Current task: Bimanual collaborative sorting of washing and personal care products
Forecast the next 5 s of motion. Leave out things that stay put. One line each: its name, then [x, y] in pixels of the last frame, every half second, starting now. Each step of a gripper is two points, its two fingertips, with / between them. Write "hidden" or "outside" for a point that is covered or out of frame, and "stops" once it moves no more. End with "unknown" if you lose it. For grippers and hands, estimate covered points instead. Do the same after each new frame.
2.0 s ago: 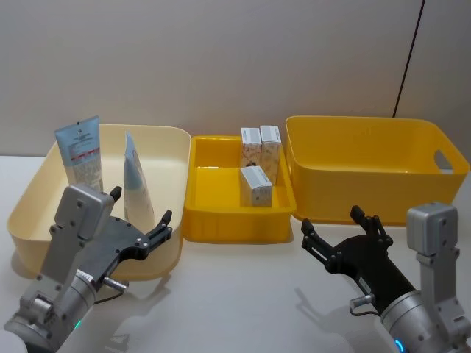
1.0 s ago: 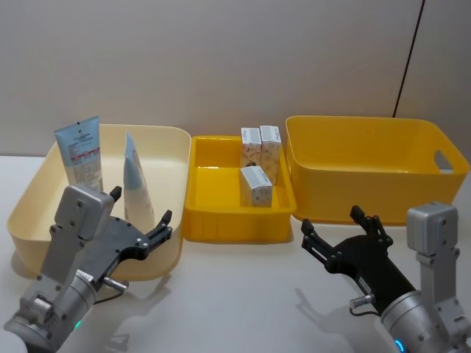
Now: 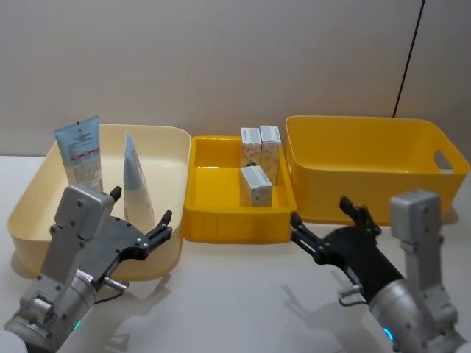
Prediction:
small patterned carton with white top: [256, 194] [256, 194] [256, 194] [256, 194] [256, 194] [256, 194] [252, 194] [251, 185] [255, 157] [259, 128] [297, 90]
robot's right gripper: [296, 217]/[344, 201] [263, 191]/[310, 172] [263, 178]/[309, 162] [248, 178]/[293, 168] [235, 183]/[278, 172] [229, 185]/[271, 171] [232, 183]/[263, 172] [238, 181]/[257, 174] [237, 169]/[255, 162] [240, 122]/[260, 115] [279, 66]/[301, 58]

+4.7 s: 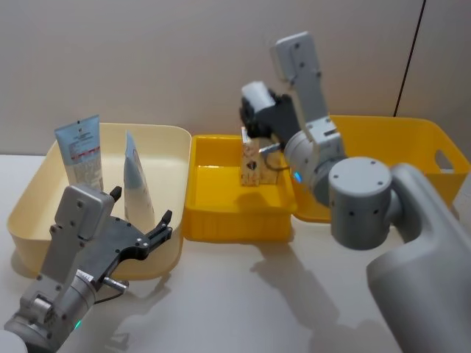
small patterned carton with white top: [261, 117] [321, 72] [372, 70] [386, 125] [378, 161] [376, 170] stops
robot's left gripper: [119, 184]/[168, 209] [119, 184]/[168, 209] [119, 184]/[168, 209] [119, 184]/[168, 209] [119, 184]/[168, 209] [120, 181]/[168, 206] [124, 166]/[170, 190] [106, 162]/[153, 179] [104, 163]/[150, 176] [121, 158]/[161, 170] [135, 159]/[156, 166]
robot's right gripper: [249, 100]/[270, 92] [307, 48]/[330, 39] [374, 41]/[398, 32] [382, 73]/[406, 65] [363, 92]/[407, 81] [359, 97]/[405, 86] stops

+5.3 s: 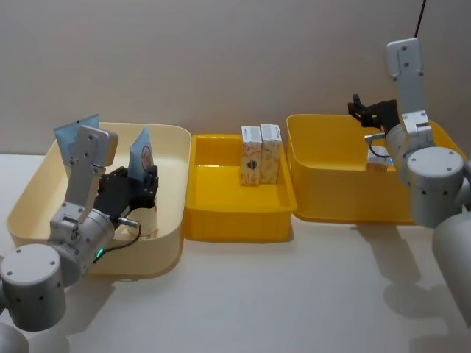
blue and white tube with red logo: [143, 185] [144, 184] [153, 151] [164, 126] [174, 101] [185, 77] [172, 102] [167, 104] [188, 82] [200, 76] [201, 79]
robot's left gripper: [140, 160]/[153, 165] [141, 160]/[153, 164] [150, 130]/[162, 134] [160, 99]/[172, 104] [170, 75]/[182, 80] [183, 54]/[195, 59] [171, 80]/[181, 84] [166, 83]/[175, 88] [189, 60]/[199, 65] [204, 54]/[214, 60] [208, 54]/[218, 59]
robot's right gripper: [358, 99]/[404, 89] [358, 99]/[404, 89] [358, 99]/[404, 89] [358, 99]/[404, 89] [354, 97]/[399, 86] [330, 92]/[374, 77] [304, 91]/[346, 73] [282, 92]/[322, 71] [263, 103]/[298, 78] [244, 127]/[270, 96] [221, 140]/[241, 106]

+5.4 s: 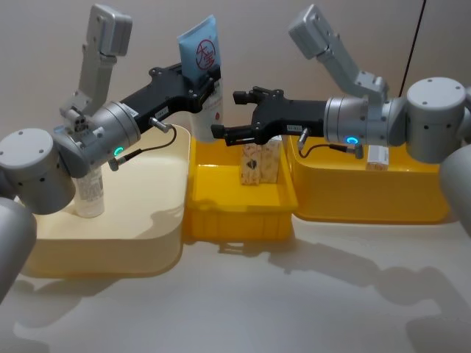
blue and white tube with red logo: [202, 80] [205, 81] [206, 82] [207, 84] [206, 86] [205, 87] [204, 87] [204, 87] [204, 87] [206, 86] [215, 80]
robot's left gripper: [206, 57]/[216, 63] [208, 58]/[218, 64] [209, 59]/[220, 65] [209, 62]/[220, 67] [209, 64]/[219, 69] [207, 64]/[217, 70] [206, 64]/[217, 70] [206, 64]/[217, 70] [206, 64]/[217, 70] [204, 62]/[221, 71] [195, 57]/[230, 76]
robot's right gripper: [215, 129]/[236, 96] [219, 130]/[240, 96] [213, 131]/[236, 98] [206, 131]/[231, 99] [194, 130]/[218, 98] [189, 127]/[215, 96] [190, 122]/[209, 100] [191, 120]/[207, 101] [192, 120]/[207, 101] [192, 120]/[207, 102] [198, 115]/[213, 97]

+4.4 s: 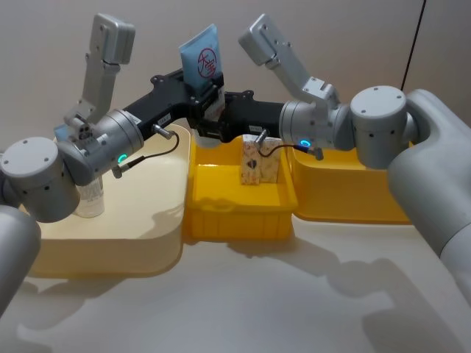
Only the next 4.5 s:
blue and white tube with red logo: [204, 87] [213, 82] [248, 70] [296, 62] [329, 86] [356, 113] [359, 154] [361, 176] stops
robot's left gripper: [205, 63]/[219, 70] [197, 58]/[229, 75] [193, 56]/[232, 77] stops
robot's right gripper: [192, 120]/[207, 102] [195, 118]/[210, 99] [232, 100]/[249, 83] [284, 84]/[303, 69] [321, 78]/[343, 64] [337, 82]/[375, 61] [347, 83]/[385, 61] stops

